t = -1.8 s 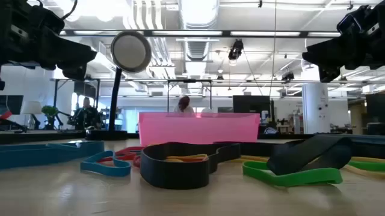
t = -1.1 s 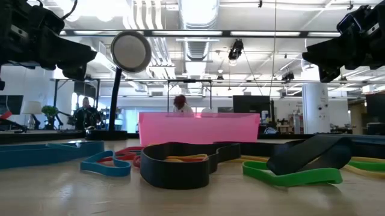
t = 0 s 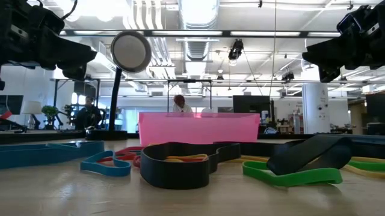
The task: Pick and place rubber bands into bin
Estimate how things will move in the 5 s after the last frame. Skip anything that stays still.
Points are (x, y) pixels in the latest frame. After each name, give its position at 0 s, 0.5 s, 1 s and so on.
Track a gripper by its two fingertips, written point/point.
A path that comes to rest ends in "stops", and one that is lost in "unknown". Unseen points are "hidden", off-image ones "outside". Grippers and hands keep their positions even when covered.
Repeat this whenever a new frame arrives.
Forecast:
robot's left gripper: (95, 64)/(90, 60) (95, 64)/(90, 60) (96, 64)/(90, 61) (96, 61)/(91, 58) (99, 45)/(95, 41) (100, 29)/(95, 24) (106, 55)/(102, 52) (109, 62)/(105, 59) (110, 67)/(106, 64) (112, 69)/(108, 66) (113, 72)/(109, 70)
robot's right gripper: (305, 52)/(301, 57) (305, 52)/(301, 57) (305, 52)/(301, 57) (304, 50)/(301, 54) (309, 14)/(305, 18) outside (286, 53)/(282, 57) (292, 105)/(288, 108) (307, 130)/(301, 132) (300, 142)/(295, 142) (297, 149)/(295, 149)

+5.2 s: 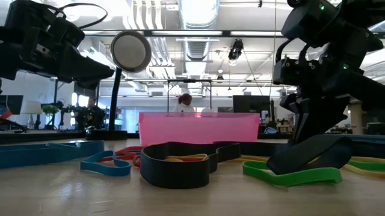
black rubber band: (340, 149) (331, 128) (248, 63) (223, 75) (225, 104) (224, 128) (224, 133) stops
wide blue rubber band: (47, 154) (47, 154) (47, 154) (47, 154) (47, 154) (47, 154) (47, 154) (47, 154) (49, 154) (51, 154) (52, 148)
robot's left gripper: (113, 74)/(109, 71) (113, 74)/(109, 72) (114, 72)/(110, 69) (116, 63)/(112, 60) (116, 68)/(113, 65) (116, 80)/(112, 78) (102, 95)/(95, 89) (94, 138)/(85, 135) (103, 138)/(96, 138) (96, 146)/(89, 147) (99, 141)/(99, 141)
robot's right gripper: (296, 148)/(296, 148) (273, 101)/(273, 101) (241, 35)/(241, 35) (222, 55)/(222, 55) (213, 87)/(213, 87) (212, 88)/(214, 87) (234, 85)/(229, 89) (263, 89)/(256, 93) (268, 89)/(263, 91) (266, 87)/(261, 89) (265, 87)/(260, 89)

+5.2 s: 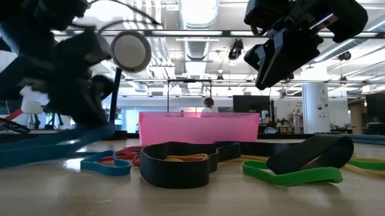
wide blue rubber band: (53, 146) (95, 133) (136, 120) (171, 109) (175, 108) (173, 121) (171, 134) stops
black rubber band: (260, 149) (260, 149) (260, 149) (260, 149) (260, 149) (260, 149) (260, 149) (260, 149) (260, 149) (259, 146) (254, 129)
robot's left gripper: (110, 123)/(110, 123) (167, 39)/(167, 39) (169, 68)/(169, 68) (177, 82)/(178, 84) (178, 79)/(180, 81) (173, 92)/(174, 95) (178, 84)/(179, 86) (174, 88)/(175, 90) (172, 86)/(173, 88) stops
robot's right gripper: (264, 87)/(259, 89) (257, 90)/(254, 91) (257, 91)/(254, 92) (257, 91)/(254, 92) (264, 126)/(261, 127) (256, 136)/(254, 135) (254, 139)/(252, 138) (248, 137)/(246, 137) (249, 157)/(247, 155) (249, 154)/(249, 154) (237, 127)/(237, 127)

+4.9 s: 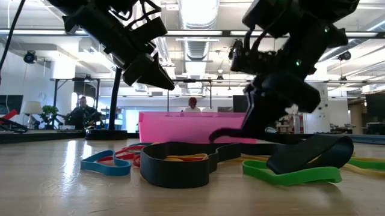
black rubber band: (256, 138) (245, 95) (232, 69) (220, 108) (217, 119) (217, 131) stops
black rubber band: (186, 164) (186, 164) (186, 164) (186, 164) (186, 164) (186, 164) (186, 164) (186, 164) (186, 164) (192, 163) (202, 160)
robot's left gripper: (171, 85)/(172, 87) (171, 85)/(172, 87) (172, 85)/(172, 87) (171, 85)/(172, 87) (171, 85)/(172, 87) (174, 87)/(172, 86) (177, 88)/(171, 87) (149, 109)/(141, 107) (120, 105)/(112, 103) (121, 97)/(113, 95) (122, 93)/(115, 91)
robot's right gripper: (240, 136)/(239, 136) (228, 73)/(228, 73) (222, 51)/(222, 51) (215, 99)/(215, 99) (212, 100)/(213, 98) (217, 95)/(216, 94) (242, 79)/(239, 81) (223, 85)/(219, 88) (203, 126)/(200, 126) (213, 153)/(210, 152) (208, 142)/(207, 141)

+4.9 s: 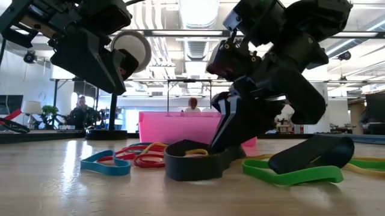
black rubber band: (202, 160) (202, 161) (202, 162) (199, 158) (198, 136) (204, 89) (206, 98) (209, 109) (206, 129) stops
robot's left gripper: (122, 93)/(115, 91) (122, 95)/(115, 92) (123, 94)/(116, 92) (123, 94)/(116, 92) (123, 95)/(116, 93) (124, 95)/(117, 93) (124, 95)/(117, 93) (124, 96)/(117, 94) (125, 95)/(118, 93) (134, 86)/(127, 84) (169, 81)/(162, 78)
robot's right gripper: (210, 150)/(210, 150) (210, 140)/(206, 138) (215, 147)/(210, 144) (217, 149)/(217, 149) (203, 97)/(203, 97) (196, 45)/(196, 45) (203, 70)/(203, 70) (206, 87)/(206, 87) (208, 92)/(209, 91) (227, 93)/(225, 96) (255, 62)/(248, 68)

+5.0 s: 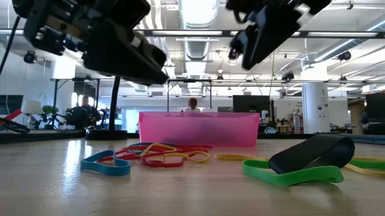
robot's left gripper: (169, 81)/(162, 78) (201, 95)/(196, 92) (171, 112)/(165, 112) (167, 137)/(161, 138) (164, 152)/(157, 154) (161, 153)/(155, 154) (170, 146)/(166, 148) (162, 128)/(158, 130) (160, 133)/(158, 134) (154, 141)/(154, 141) (153, 142)/(152, 140)
robot's right gripper: (255, 62)/(248, 68) (289, 61)/(283, 63) (298, 75)/(293, 77) (296, 75)/(292, 77) (294, 74)/(290, 75) stops

